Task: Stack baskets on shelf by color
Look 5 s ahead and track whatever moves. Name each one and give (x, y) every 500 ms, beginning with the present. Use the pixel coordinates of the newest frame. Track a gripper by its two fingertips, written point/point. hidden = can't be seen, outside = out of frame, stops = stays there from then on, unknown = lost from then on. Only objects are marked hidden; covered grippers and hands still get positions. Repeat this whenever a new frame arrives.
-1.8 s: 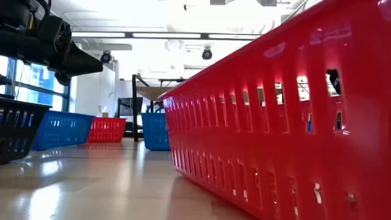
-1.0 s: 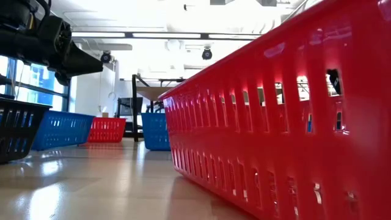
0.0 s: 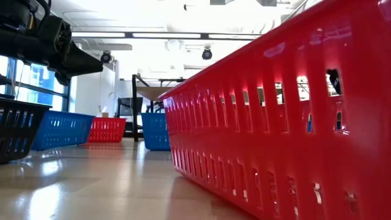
robot's right gripper: (305, 64)/(304, 68) (305, 64)/(304, 68) (305, 64)/(304, 68) (303, 58)/(302, 62) (303, 28)/(303, 32) (318, 15)/(319, 18) (318, 29)/(320, 31) (327, 48)/(330, 49) (323, 66)/(327, 66) (322, 84)/(333, 85) (322, 103)/(332, 102)

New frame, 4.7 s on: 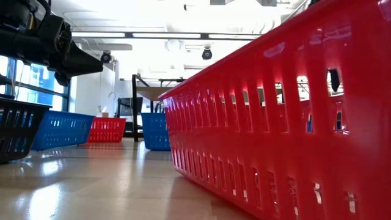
robot's right gripper: (324, 93)/(333, 93) (322, 106)/(332, 105) (320, 113)/(331, 111) (309, 119)/(319, 117) (295, 114)/(304, 113) (303, 110)/(308, 108) (304, 109)/(302, 109) (300, 111)/(296, 112) (300, 120)/(297, 120) (304, 129)/(301, 129) (314, 125)/(314, 125)

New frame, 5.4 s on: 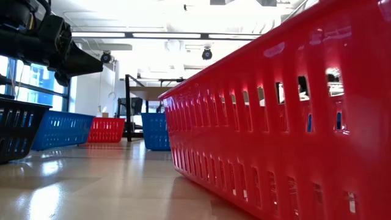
blue plastic basket: (320, 122) (313, 105) (306, 88) (303, 78) hidden hidden (241, 36) (237, 51) (233, 61) hidden hidden
robot's right gripper: (324, 110)/(324, 110) (326, 92)/(326, 92) (325, 87)/(325, 87) (318, 65)/(318, 65) (301, 35)/(301, 35) (267, 14)/(267, 14) (258, 40)/(258, 40) (248, 52)/(248, 52) (246, 58)/(246, 58) (255, 72)/(255, 72) (256, 73)/(256, 73)

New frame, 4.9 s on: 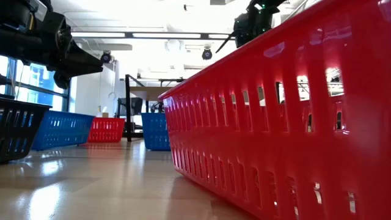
robot's right gripper: (256, 73)/(256, 73) (255, 73)/(254, 73) (242, 55)/(242, 56) (238, 54)/(237, 56) (243, 63)/(243, 65) (242, 62)/(242, 64) (242, 62)/(242, 63) (242, 66)/(242, 68) (242, 70)/(243, 71) (242, 70)/(243, 71) (243, 67)/(244, 68)

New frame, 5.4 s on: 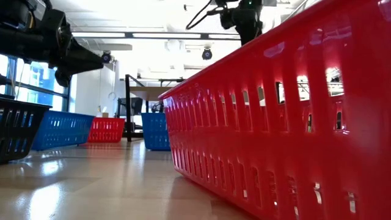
robot's left gripper: (104, 64)/(104, 60) (106, 36)/(106, 32) (108, 48)/(107, 47) (107, 63)/(107, 60) (100, 75)/(99, 70) (56, 70)/(48, 59) (17, 59)/outside outside outside outside outside
robot's right gripper: (245, 56)/(247, 58) (248, 35)/(251, 38) (248, 33)/(251, 35) (249, 33)/(251, 35) (249, 33)/(250, 35) (249, 33)/(250, 35) stops

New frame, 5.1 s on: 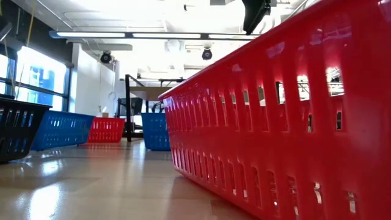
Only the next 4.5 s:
black plastic basket: (9, 130) (7, 130) (11, 111) (59, 45) (116, 47) (154, 48) (162, 45) (161, 51) (160, 57) (158, 71)
robot's left gripper: outside outside outside (32, 46)/(33, 45) (120, 47)/(120, 46) (142, 50)/(143, 50) (147, 47)/(147, 47) (144, 52)/(145, 51) (149, 53)/(149, 53) (148, 67)/(148, 67)

